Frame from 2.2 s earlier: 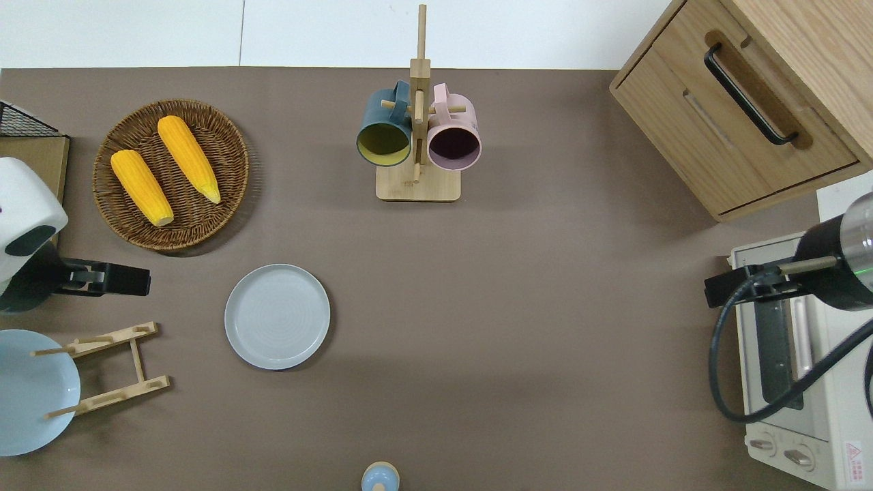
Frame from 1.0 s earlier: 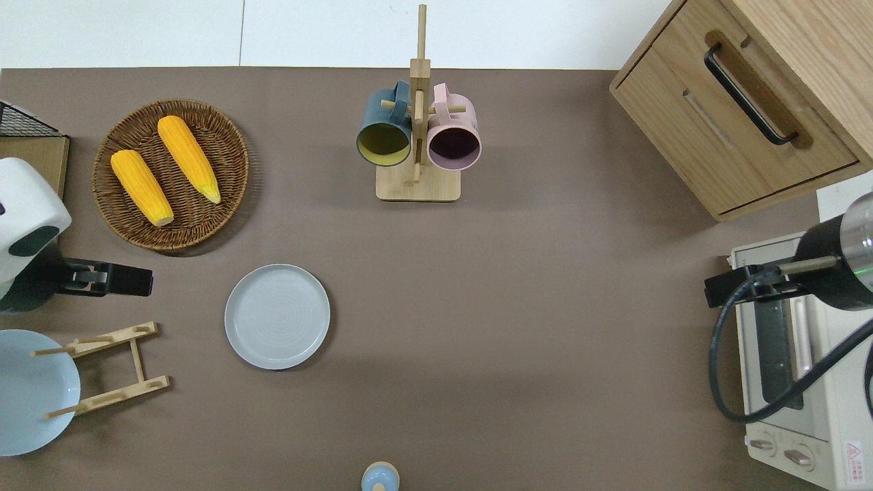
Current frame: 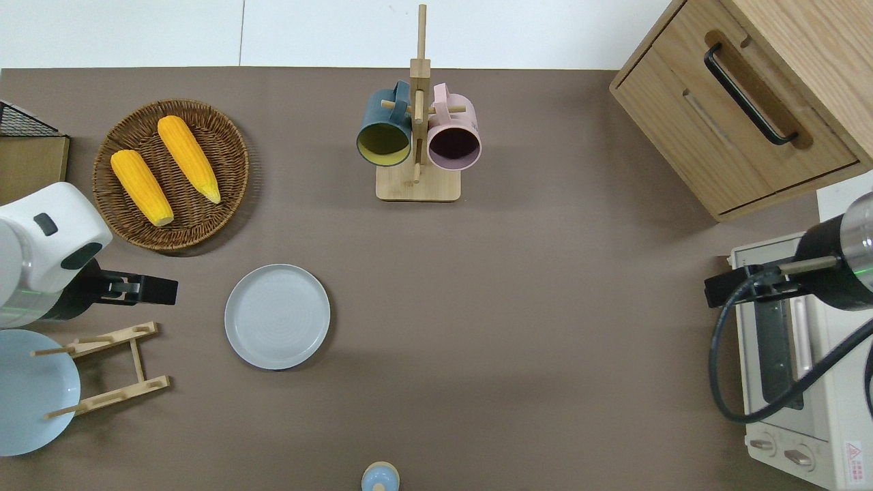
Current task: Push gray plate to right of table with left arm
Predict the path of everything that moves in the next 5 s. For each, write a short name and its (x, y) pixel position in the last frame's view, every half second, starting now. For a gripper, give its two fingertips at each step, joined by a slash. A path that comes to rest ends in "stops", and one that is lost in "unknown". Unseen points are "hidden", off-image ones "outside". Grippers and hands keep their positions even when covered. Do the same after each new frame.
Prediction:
gray plate: (277, 316) (277, 316) (277, 316) (277, 316) (277, 316) (277, 316) (277, 316) (274, 320) (274, 321) (309, 324) (347, 329)
robot's left gripper: (181, 297)/(114, 293) (199, 297)/(138, 294) (218, 306)/(162, 303) (230, 312)/(178, 310) (242, 319)/(194, 318) (245, 324)/(198, 322) (241, 323)/(208, 322) (227, 320)/(225, 320) (228, 320)/(228, 320) (266, 323)/(266, 323) (309, 334)/(309, 334)

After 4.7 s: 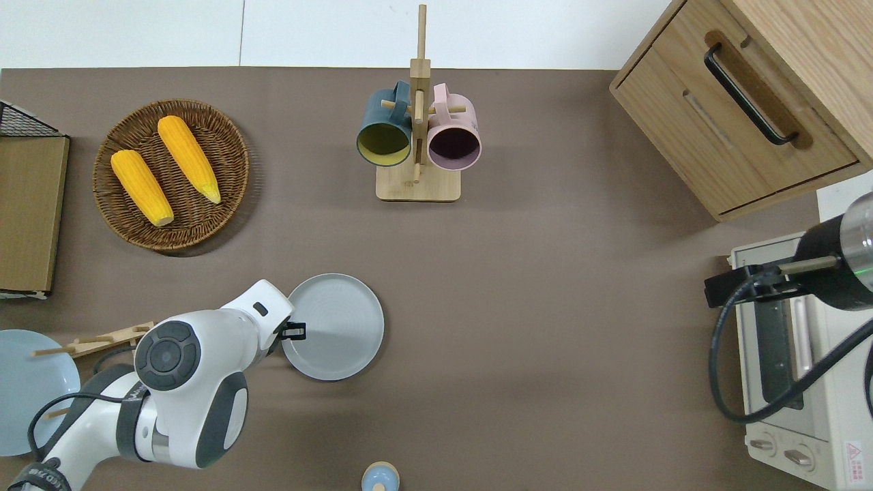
gray plate: (331, 326) (361, 332) (414, 332) (450, 331) (507, 332) (538, 335) (549, 334) (560, 333) stops
robot's left gripper: (283, 327)/(283, 327) (334, 337)/(334, 337) (380, 339)/(380, 339) (423, 339)/(423, 339) (458, 342)/(458, 342) (495, 346)/(494, 346) (515, 345)/(515, 345) (522, 343)/(506, 347) (539, 337)/(492, 348) (530, 336)/(483, 345) (491, 328)/(440, 334)

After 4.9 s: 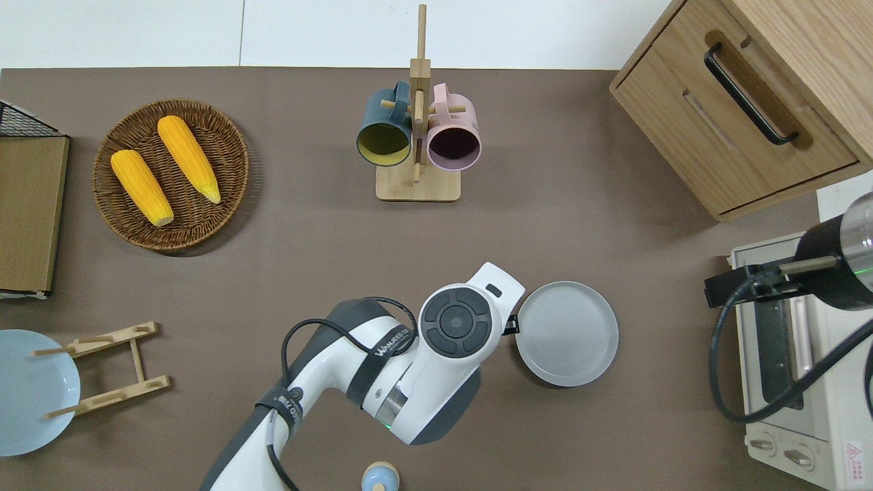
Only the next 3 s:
robot's left gripper: (497, 328)/(446, 334) (432, 327)/(376, 330) (359, 332)/(299, 332) (270, 336)/(205, 335) (189, 339)/(119, 337) (150, 333)/(74, 334) (126, 335)/(48, 334)

